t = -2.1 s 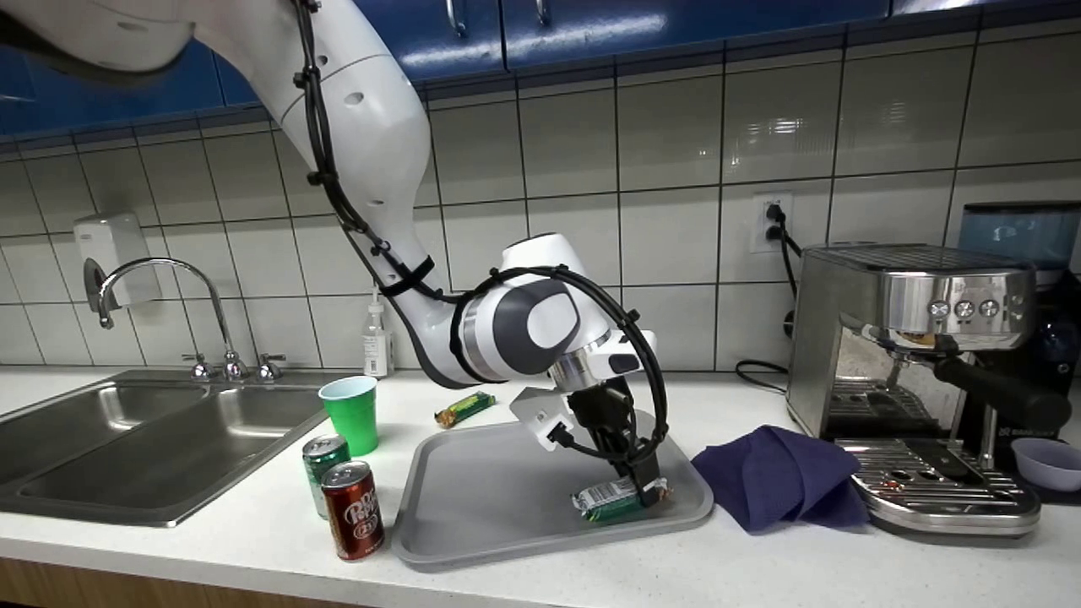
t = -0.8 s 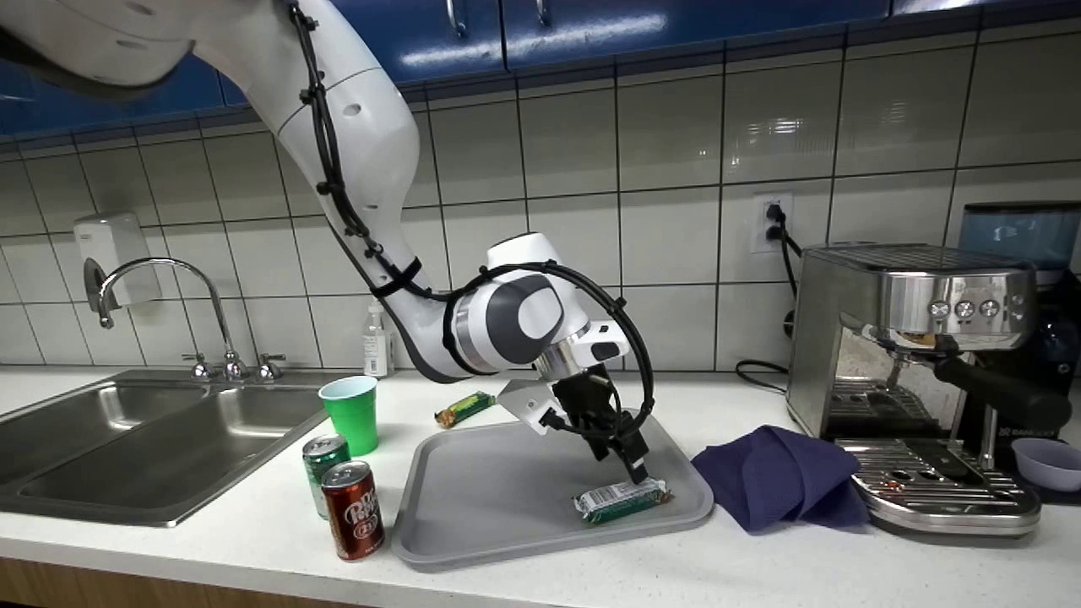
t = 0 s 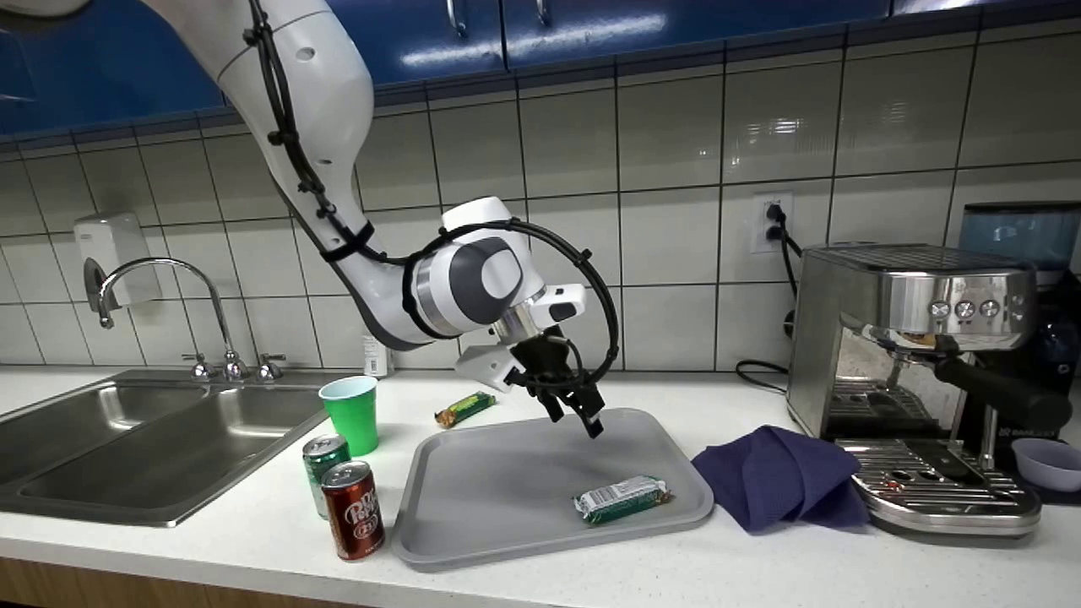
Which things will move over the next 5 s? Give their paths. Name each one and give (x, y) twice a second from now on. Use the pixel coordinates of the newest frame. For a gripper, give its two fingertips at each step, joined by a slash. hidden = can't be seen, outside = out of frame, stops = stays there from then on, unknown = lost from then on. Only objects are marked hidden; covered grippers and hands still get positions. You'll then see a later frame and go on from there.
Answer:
gripper: (598, 433)/(559, 421) (564, 418)/(527, 408) (533, 412)/(496, 403) (511, 402)/(475, 394) (498, 398)/(462, 391) (488, 397)/(454, 391) (485, 400)/(451, 395) (486, 401)/(452, 396) (487, 405)/(454, 400) (486, 407)/(459, 403) (480, 408)/(467, 406)

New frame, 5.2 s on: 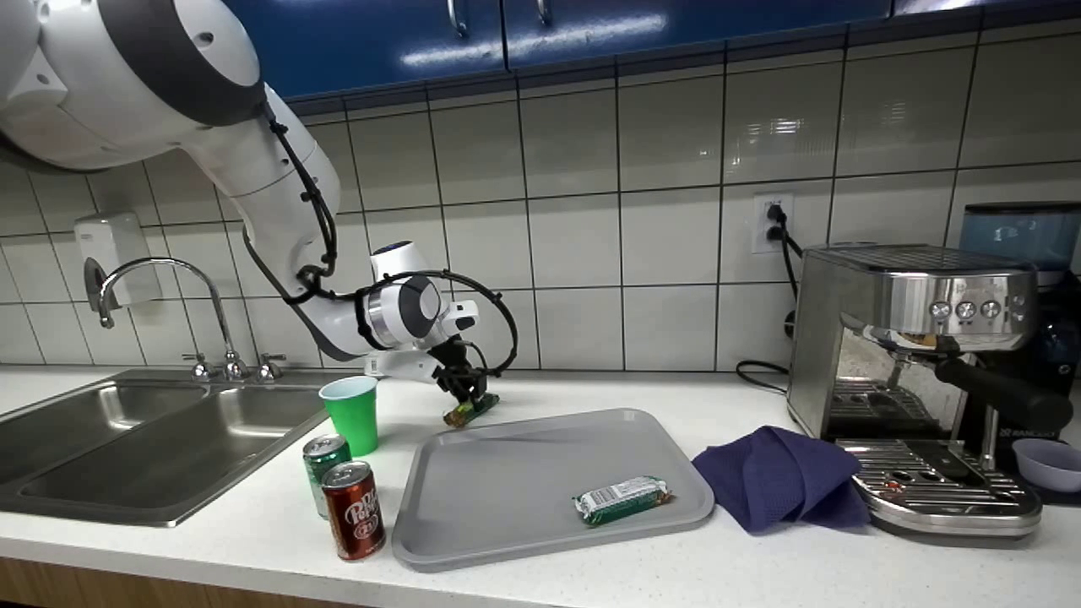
green and yellow snack bar: (471, 409) (471, 407) (474, 400) (483, 398) (496, 400) (521, 412) (546, 423) (570, 434) (590, 443) (605, 453) (608, 462)
gripper: (480, 408)/(467, 406) (480, 405)/(467, 404) (483, 399)/(470, 397) (489, 394)/(475, 392) (506, 397)/(492, 395) (531, 409)/(516, 407) (558, 423)/(543, 419) (582, 432)/(567, 428) (606, 444)/(591, 439) (618, 454)/(604, 448) (624, 460)/(606, 451)

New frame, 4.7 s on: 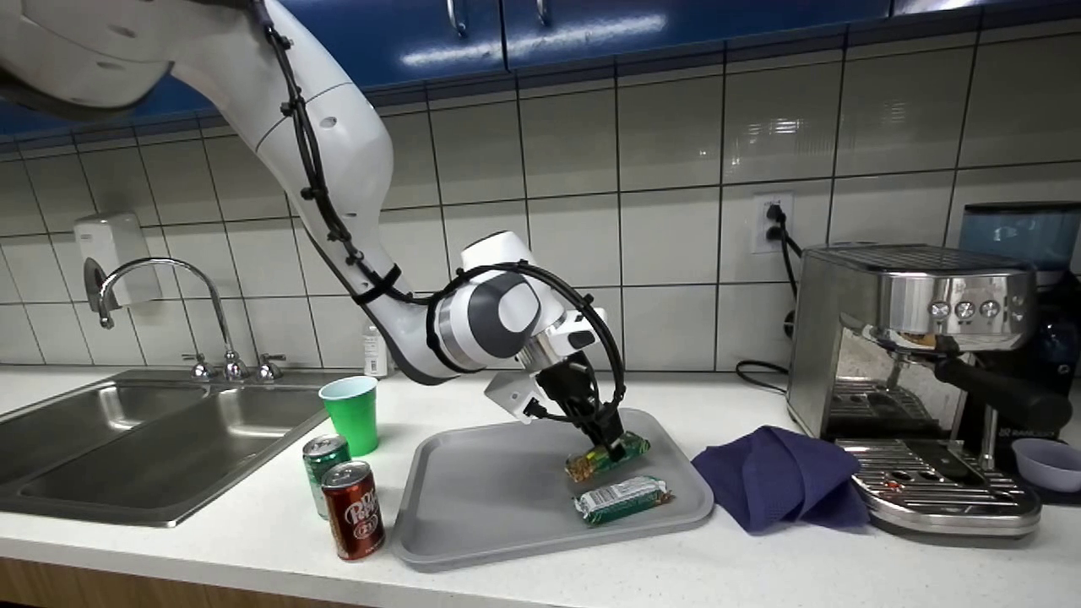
gripper: (620, 456)/(606, 450) (627, 459)/(602, 449) (620, 450)/(586, 437) (592, 435)/(559, 424) (556, 416)/(523, 407) (518, 396)/(483, 389) (482, 380)/(446, 374) (444, 373)/(404, 368) (418, 377)/(375, 371) (403, 383)/(358, 377) (395, 389)/(349, 383)

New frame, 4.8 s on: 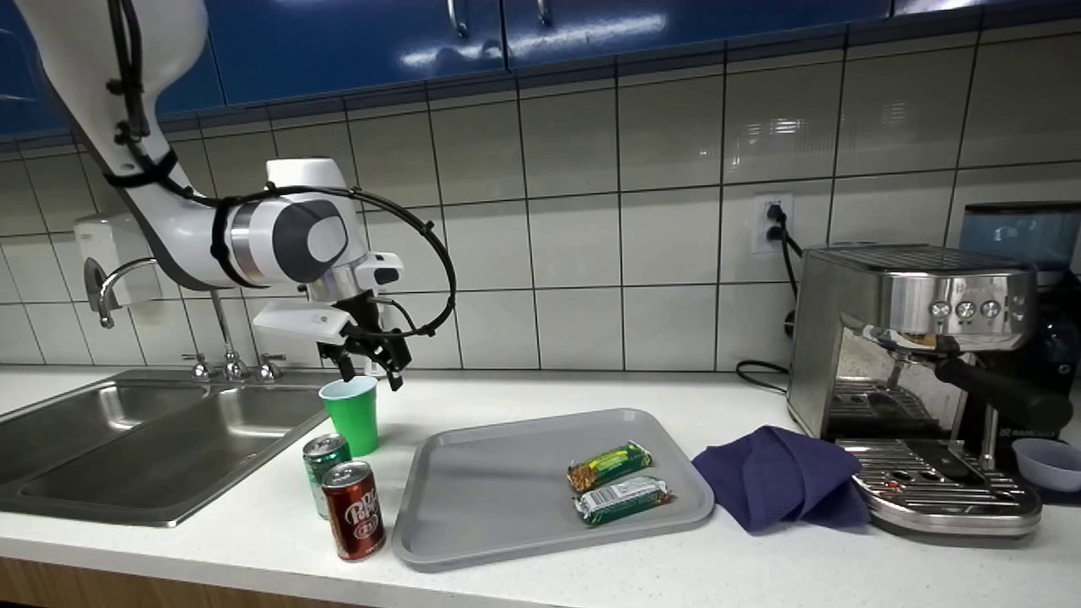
green plastic cup: (351, 414) (351, 414) (351, 414) (351, 414) (354, 413) (354, 410) (356, 394) (380, 383) (416, 378) (452, 374) (491, 379)
gripper: (397, 386)/(351, 380) (396, 391)/(351, 386) (396, 395)/(351, 391) (401, 401)/(357, 396) (393, 401)/(372, 399) (377, 397)/(375, 397) (377, 380)/(375, 380) (395, 363)/(393, 363) (426, 357)/(425, 357) (470, 359)/(468, 359) (512, 364)/(511, 364)

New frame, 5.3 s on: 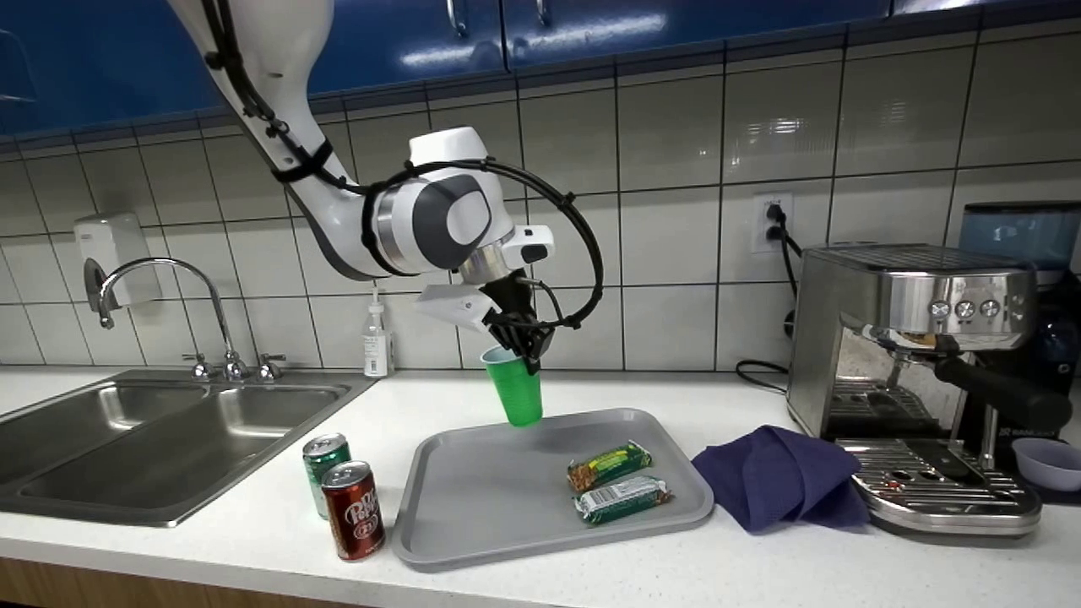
green plastic cup: (515, 385) (543, 401) (552, 414) (558, 417) stops
gripper: (535, 372)/(533, 372) (563, 389)/(562, 388) (570, 402)/(568, 401) (576, 406)/(559, 398) (579, 394)/(542, 379) (571, 378)/(533, 366) (545, 373)/(507, 364) (514, 374)/(474, 368) (479, 375)/(437, 370) (438, 373)/(392, 368) (403, 372)/(352, 367)

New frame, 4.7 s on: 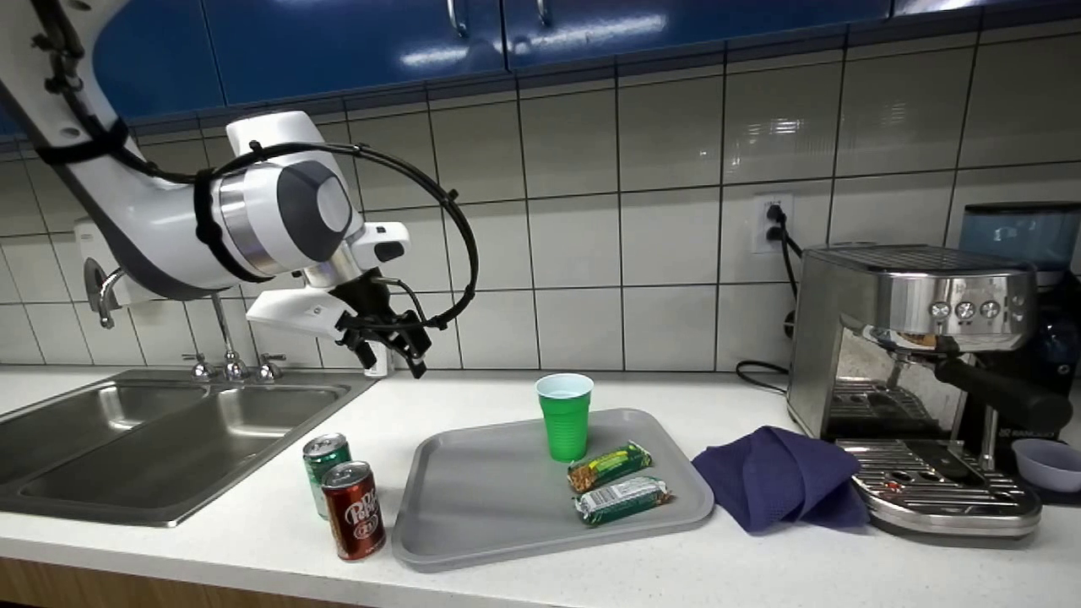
gripper: (420, 371)/(372, 366) (395, 374)/(341, 371) (389, 377)/(330, 378) (378, 385)/(316, 392) (371, 402)/(308, 410) (372, 414)/(310, 422) (372, 419)/(312, 428) (364, 428)/(304, 438) (357, 438)/(296, 448) (360, 446)/(298, 458) (355, 452)/(304, 463)

